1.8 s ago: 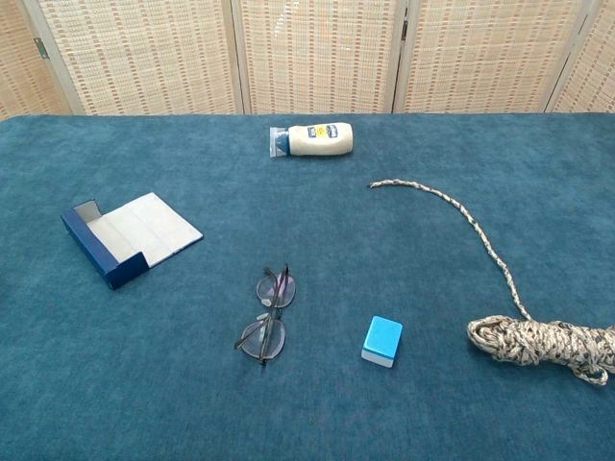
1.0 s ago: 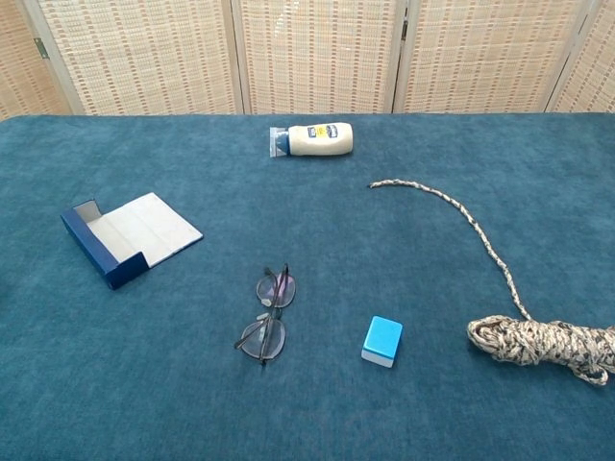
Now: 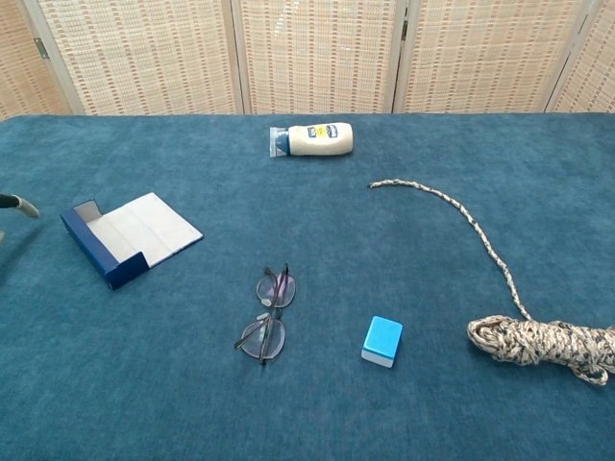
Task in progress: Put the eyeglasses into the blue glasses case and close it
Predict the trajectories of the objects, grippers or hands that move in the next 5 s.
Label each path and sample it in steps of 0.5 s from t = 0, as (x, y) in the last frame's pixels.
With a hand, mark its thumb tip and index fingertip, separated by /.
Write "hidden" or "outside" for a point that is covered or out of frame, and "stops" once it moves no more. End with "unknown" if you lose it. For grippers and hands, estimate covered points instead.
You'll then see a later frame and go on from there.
blue glasses case: (130, 237) (162, 246) (182, 252) (187, 254) (187, 254) (176, 256) (147, 257) (130, 248) (130, 248) (130, 248) (124, 242)
silver robot hand: (2, 233)/(37, 215) (73, 225)/(103, 208) (117, 201)/(150, 189) (132, 216)/(174, 211) (136, 257)/(181, 253) (122, 276)/(152, 278) (84, 254)/(87, 270) (68, 217)/(75, 227) (78, 199)/(99, 202) (54, 238)/(79, 239) (49, 235)/(72, 234)

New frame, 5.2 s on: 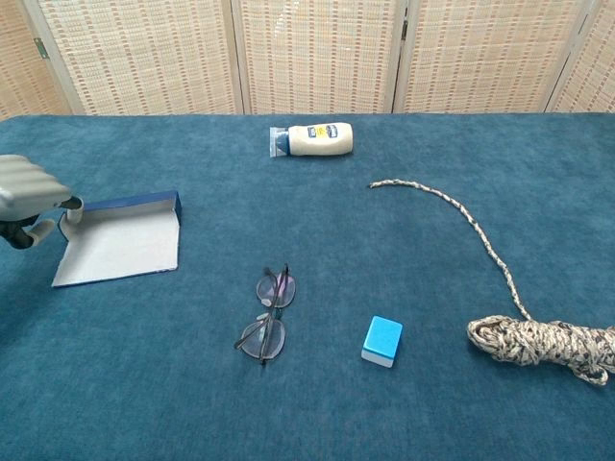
dark-framed eyeglasses: (268, 314) (268, 314) (268, 314) (268, 314) (268, 314) (266, 314) (256, 316) (238, 319) (213, 306) (170, 265) (142, 231)
silver robot hand: (52, 223)/(73, 221) (87, 205)/(106, 206) (126, 230)/(168, 197) (193, 297)/(253, 257) (220, 316)/(281, 283) (239, 322)/(287, 296) (239, 325)/(263, 306) (233, 320)/(239, 301) (212, 290)/(205, 273) (171, 238)/(152, 227) (142, 202)/(133, 183)

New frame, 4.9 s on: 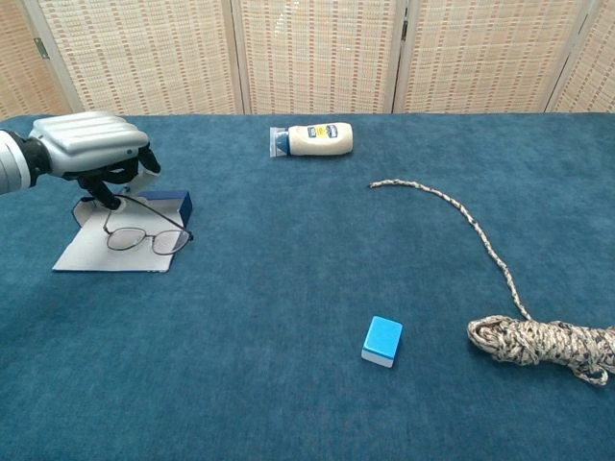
dark-framed eyeglasses: (143, 231) (139, 230) (120, 235) (113, 237) (114, 237) (114, 243) (123, 252) (129, 257) (130, 259) stops
silver robot hand: (145, 202)/(126, 191) (130, 202)/(164, 151) (99, 198)/(142, 132) (75, 213)/(117, 135) (51, 234)/(99, 147) (34, 274)/(91, 188) (37, 302)/(99, 219) (47, 295)/(110, 211) (43, 323)/(114, 235) (49, 331)/(121, 242) (57, 333)/(128, 247)

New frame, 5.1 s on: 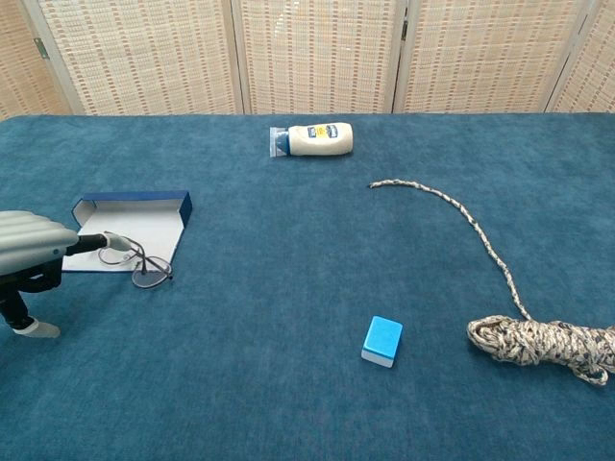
dark-framed eyeglasses: (134, 261) (134, 261) (134, 262) (134, 262) (135, 262) (131, 256) (118, 253) (120, 251) (127, 244) (137, 231) (133, 221)
silver robot hand: (59, 333)/(130, 248) (61, 327)/(132, 240) (68, 329)/(138, 243) (75, 324)/(143, 239) (67, 342)/(145, 257) (80, 323)/(152, 240) (56, 301)/(120, 223) (12, 336)/(95, 248) (34, 341)/(116, 257) (68, 300)/(134, 227) (66, 287)/(129, 215)

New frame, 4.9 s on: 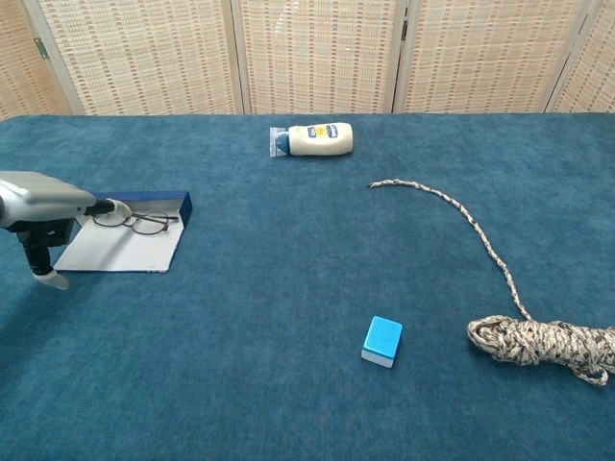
blue glasses case: (126, 231) (126, 231) (126, 231) (126, 231) (126, 231) (126, 231) (126, 231) (126, 231) (126, 231) (126, 229) (131, 214)
dark-framed eyeglasses: (134, 221) (129, 219) (130, 216) (130, 215) (130, 215) (130, 215) (130, 215) (130, 215) (130, 215) (133, 212) (135, 207)
silver robot hand: (66, 287)/(130, 215) (65, 285)/(126, 214) (86, 285)/(144, 220) (83, 283)/(141, 217) (96, 262)/(146, 195) (111, 271)/(148, 212) (112, 272)/(143, 219) (109, 274)/(138, 222) (110, 278)/(138, 224) (108, 273)/(135, 219) (112, 241)/(134, 192)

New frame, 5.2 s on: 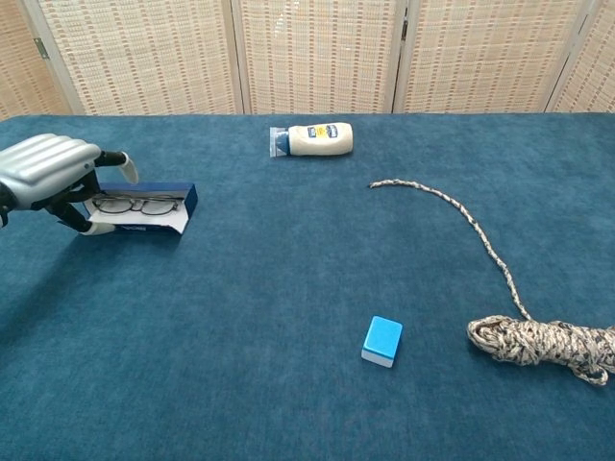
blue glasses case: (134, 208) (134, 208) (134, 207) (126, 213) (105, 239) (105, 237) (110, 236) (110, 238) (110, 238) (108, 237) (105, 236)
dark-framed eyeglasses: (136, 205) (136, 205) (136, 205) (130, 214) (109, 240) (111, 239) hidden hidden hidden hidden hidden
silver robot hand: (113, 228)/(134, 181) (123, 222)/(134, 191) (129, 220)/(125, 210) (114, 231)/(108, 224) (84, 248)/(78, 239) (104, 224)/(105, 214) (111, 210)/(123, 198) (100, 206)/(139, 163) (100, 243)/(144, 197) (108, 255)/(138, 217) (109, 253)/(129, 216)

